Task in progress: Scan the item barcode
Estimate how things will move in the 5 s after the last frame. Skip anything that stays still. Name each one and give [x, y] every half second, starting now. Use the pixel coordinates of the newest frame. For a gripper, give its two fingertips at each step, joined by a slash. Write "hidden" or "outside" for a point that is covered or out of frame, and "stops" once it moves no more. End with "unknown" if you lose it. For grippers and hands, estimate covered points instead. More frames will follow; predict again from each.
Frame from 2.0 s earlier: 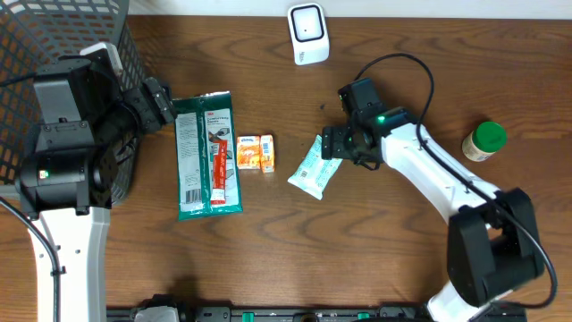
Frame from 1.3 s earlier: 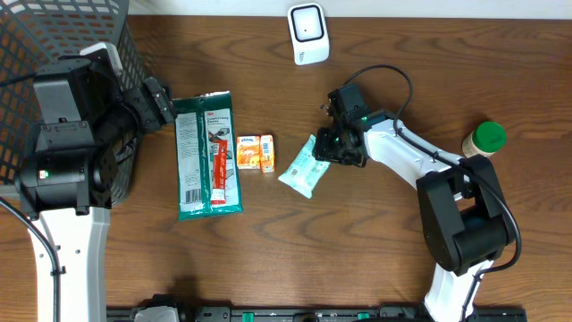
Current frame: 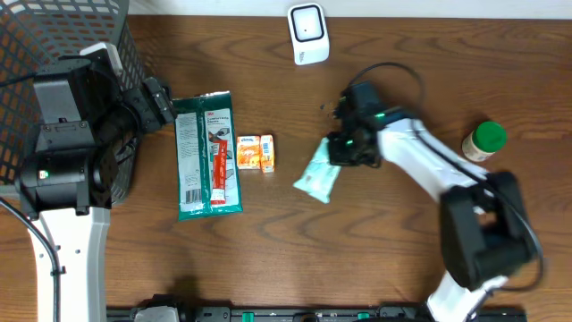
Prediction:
pale teal wipes packet: [320, 171] [342, 166] [341, 172] [340, 172] [338, 169] [339, 161] [333, 159] [327, 166] [326, 168] [330, 148] [340, 93]
right gripper: [331, 157]/[331, 149] [352, 156]/[351, 144] [344, 169]/[343, 148] [340, 170]/[340, 151] [342, 164]/[342, 154] [342, 153]/[343, 148] [335, 151]/[335, 145] [327, 158]/[328, 153] [325, 162]/[327, 157] [333, 152]/[334, 146] [348, 109]/[350, 103]

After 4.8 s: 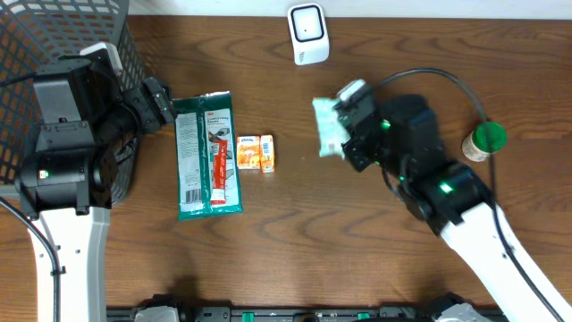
pale teal wipes packet: [333, 127] [350, 43] hidden hidden [310, 8] [303, 14] [314, 12] [331, 35] [379, 85] [415, 129] [443, 148]
right gripper: [344, 141]/[345, 135] [355, 61]/[357, 55] outside outside [300, 8]/[305, 6] [291, 13]/[297, 9] [299, 10]/[305, 7] [323, 30]/[328, 26] [373, 72]/[378, 69] [410, 114]/[415, 111] [434, 143]/[440, 141]

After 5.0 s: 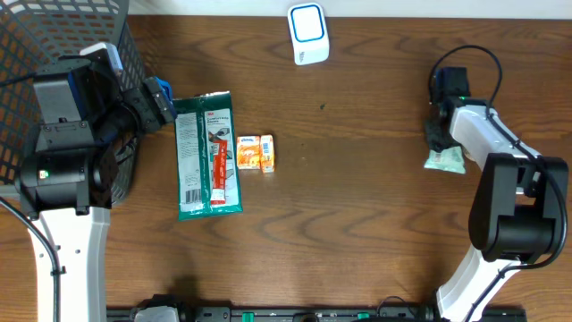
pale teal wipes packet: [445, 148] [463, 144] stops
white jar with green lid: [484, 141] hidden [509, 145] stops
orange tissue pack: [267, 154] [267, 154] [267, 154] [267, 154] [267, 154] hidden hidden hidden [287, 154] [291, 155] [298, 155]
right gripper: [436, 145]/[442, 142] [452, 143]/[457, 139] [449, 137]/[444, 115] [383, 111]/[380, 89] [298, 143]/[295, 121] [269, 171]/[280, 147] [256, 186]/[276, 161] [262, 185]/[283, 160] [268, 186]/[290, 160] [271, 187]/[293, 161] [272, 188]/[298, 155]

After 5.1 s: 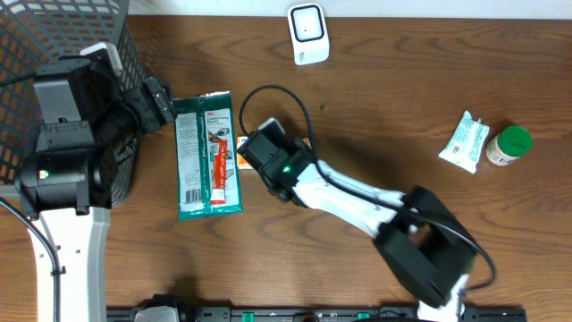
right gripper: [273, 188]/[299, 154] [282, 189]/[307, 148] [273, 189]/[299, 154] [274, 187]/[300, 152] [274, 187]/[300, 152] [277, 188]/[304, 155] [280, 184]/[306, 154] [288, 172]/[307, 152] [294, 164]/[309, 150] [296, 161]/[310, 149] [290, 160]/[304, 149]

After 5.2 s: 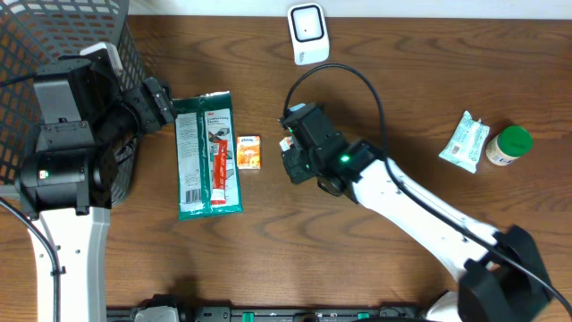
orange tissue pack: [294, 154] [307, 145] [321, 74] [318, 2] [303, 4] [303, 11] [304, 19] [342, 50] [380, 81] [412, 114] [423, 148]
right gripper: [287, 159]/[300, 149] [310, 153]/[307, 140] [329, 76]/[327, 69] [331, 4]/[329, 0] [315, 5]/[313, 3] [313, 13]/[310, 9] [310, 21]/[307, 15] [345, 49]/[347, 43] [379, 77]/[386, 71] [407, 107]/[418, 101] [414, 140]/[428, 138]

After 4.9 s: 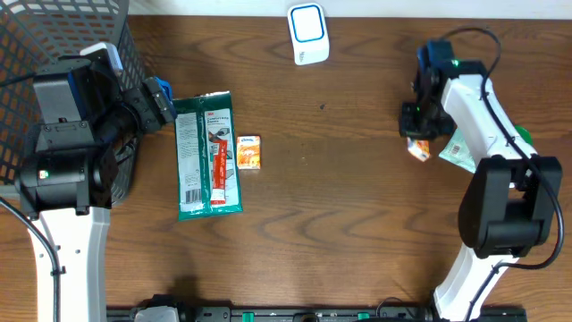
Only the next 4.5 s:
pale teal wipes packet: [465, 142] [475, 142] [483, 145] stops
white jar with green lid: [509, 145] hidden hidden hidden hidden [522, 146] stops
orange tissue pack: [417, 146] [444, 157] [456, 162] stops
right gripper: [409, 137]/[423, 134] [434, 150]/[451, 154] [441, 145]/[467, 150] [390, 142]/[411, 140] [307, 148]/[313, 132] [239, 155]/[236, 128] [226, 167]/[243, 140] [238, 177]/[255, 146] [256, 174]/[269, 148] [249, 170]/[264, 150]

